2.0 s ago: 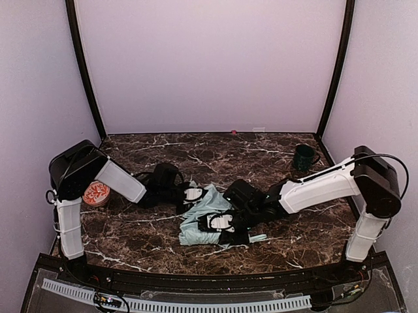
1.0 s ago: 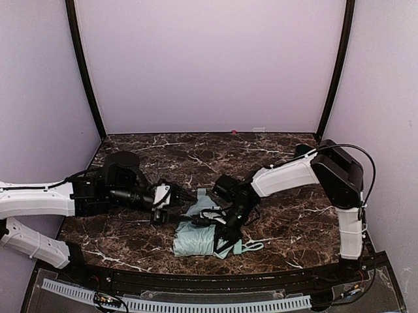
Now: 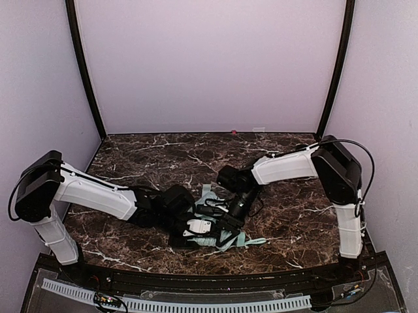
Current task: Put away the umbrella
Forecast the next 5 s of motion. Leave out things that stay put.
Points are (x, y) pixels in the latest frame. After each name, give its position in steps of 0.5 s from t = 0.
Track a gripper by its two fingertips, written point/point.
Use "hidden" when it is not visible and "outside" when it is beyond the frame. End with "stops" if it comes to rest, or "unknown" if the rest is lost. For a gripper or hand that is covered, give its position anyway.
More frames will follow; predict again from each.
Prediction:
mint green folding umbrella: (210, 230) (219, 233) (217, 233) (217, 235) (216, 235) (214, 232) (208, 233) (209, 235) (214, 232) (218, 233) (218, 237)
robot's left gripper: (199, 235)/(197, 248) (204, 245)/(202, 252) (204, 246)/(203, 251) (203, 248)/(202, 252) (202, 246)/(201, 251) (187, 202)/(190, 218) (185, 217)/(182, 237) (199, 230)/(192, 252) (204, 234)/(200, 245) (206, 238)/(203, 248) (206, 246)/(204, 251)
robot's right gripper: (218, 245)/(220, 239) (233, 207)/(237, 193) (215, 255)/(215, 232) (216, 253)/(215, 233) (216, 248)/(217, 242) (216, 247)/(216, 241) (211, 245)/(211, 241) (211, 248)/(211, 246) (216, 237)/(219, 233) (239, 194)/(245, 184) (221, 250)/(221, 230)

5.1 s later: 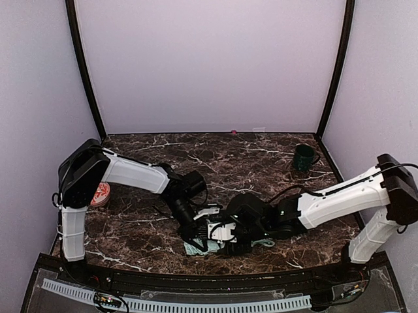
mint green folding umbrella: (217, 237) (216, 239) (219, 238) (218, 238) (220, 237) (221, 236) (222, 235) (223, 234) (226, 234) (223, 237) (219, 241)
robot's left gripper: (205, 247)/(204, 252) (203, 248)/(202, 252) (186, 208)/(189, 220) (192, 222)/(189, 241) (204, 232)/(194, 259) (208, 226)/(202, 252) (204, 224)/(198, 254) (209, 231)/(207, 241) (212, 235)/(210, 243) (212, 235)/(210, 242) (204, 244)/(203, 249)
robot's right gripper: (219, 250)/(218, 230) (218, 249)/(217, 241) (220, 249)/(220, 241) (219, 251)/(220, 246) (219, 250)/(220, 247) (222, 245)/(224, 243) (220, 246)/(222, 244) (219, 243)/(222, 240) (227, 219)/(231, 209) (235, 226)/(240, 207) (228, 238)/(228, 216)

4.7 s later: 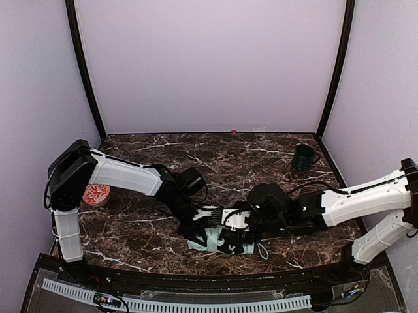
mint green folding umbrella: (221, 240) (218, 243) (217, 242) (216, 241) (214, 239) (216, 235) (216, 235) (219, 233) (225, 233) (229, 232) (231, 231)
robot's left gripper: (207, 241)/(205, 246) (204, 244)/(203, 248) (203, 244)/(202, 248) (202, 245)/(201, 248) (193, 221)/(194, 241) (162, 165)/(177, 187) (192, 220)/(189, 250) (205, 211)/(206, 240) (201, 219)/(204, 248) (212, 226)/(212, 247) (215, 231)/(215, 239)
robot's right gripper: (226, 236)/(228, 214) (231, 234)/(234, 212) (224, 257)/(222, 233) (223, 249)/(222, 236) (220, 245)/(220, 237) (221, 243)/(221, 236) (221, 242)/(221, 235) (225, 238)/(225, 232) (233, 238)/(233, 233) stops

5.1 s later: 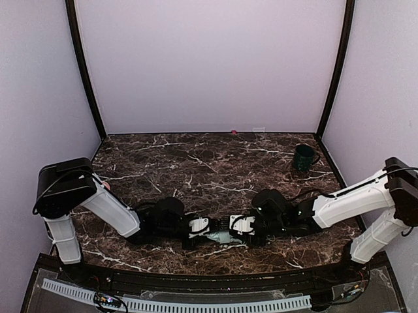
mint green folding umbrella: (231, 231) (226, 203) (221, 156) (222, 148) (223, 141) (224, 134) (224, 132) (225, 127) (231, 120) (230, 113) (230, 109)
robot's left gripper: (214, 230)/(215, 238) (202, 204)/(205, 211) (199, 161)/(204, 169) (197, 152)/(201, 161) (199, 144)/(203, 153) (199, 135)/(204, 145) (199, 135)/(204, 145) (201, 131)/(206, 141) (207, 125)/(212, 135) (209, 119)/(214, 128) (208, 118)/(213, 128)
robot's right gripper: (234, 237)/(234, 226) (233, 210)/(245, 181) (239, 169)/(258, 147) (231, 173)/(241, 161) (221, 171)/(235, 158) (215, 168)/(223, 156) (215, 165)/(218, 160) (213, 169)/(215, 165) (223, 170)/(228, 159) (231, 119)/(237, 109) (221, 128)/(228, 120)

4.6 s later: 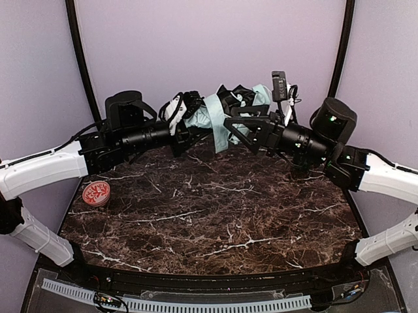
mint green folding umbrella: (230, 111) (230, 108) (230, 105) (233, 111) (230, 89) (232, 86) (234, 86) (226, 93) (230, 111) (220, 149) (219, 210)
robot's left gripper: (208, 118)/(213, 128) (207, 116)/(212, 125) (209, 113)/(215, 122) (212, 116)/(217, 125) (209, 96)/(216, 104) (213, 93)/(219, 102) (213, 94)/(219, 102) (207, 101)/(212, 107) (218, 118)/(220, 126) (198, 150)/(196, 163) (197, 201)/(193, 212)
robot's right gripper: (225, 121)/(231, 111) (218, 132)/(226, 124) (215, 136)/(223, 130) (218, 155)/(225, 148) (233, 149)/(241, 142) (215, 124)/(223, 119) (218, 126)/(218, 126) (228, 157)/(228, 157) (244, 143)/(244, 143) (224, 135)/(224, 135) (213, 187)/(213, 187)

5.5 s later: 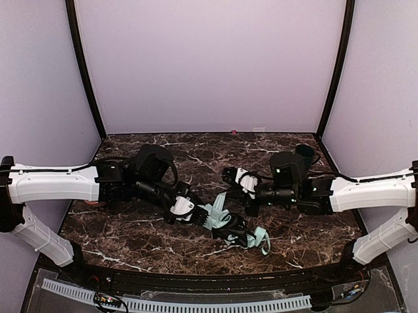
mint green folding umbrella: (230, 227) (231, 224) (231, 229) (227, 228) (219, 218) (217, 222) (212, 228) (210, 228) (211, 228) (210, 223) (213, 209)
robot's left gripper: (210, 214)/(205, 223) (210, 212)/(207, 222) (212, 219)/(208, 228) (207, 218)/(204, 227) (193, 212)/(192, 221) (195, 208)/(193, 218) (193, 212)/(190, 221) (192, 211)/(188, 220) (193, 208)/(189, 217) (194, 206)/(190, 215) (194, 190)/(189, 207)
robot's right gripper: (222, 192)/(222, 192) (219, 196)/(219, 196) (216, 211)/(216, 211) (208, 218)/(208, 214) (232, 164)/(237, 153) (203, 187)/(204, 175) (191, 221)/(192, 210) (200, 220)/(199, 205) (192, 226)/(189, 210) (184, 227)/(184, 217) (186, 216)/(187, 208)

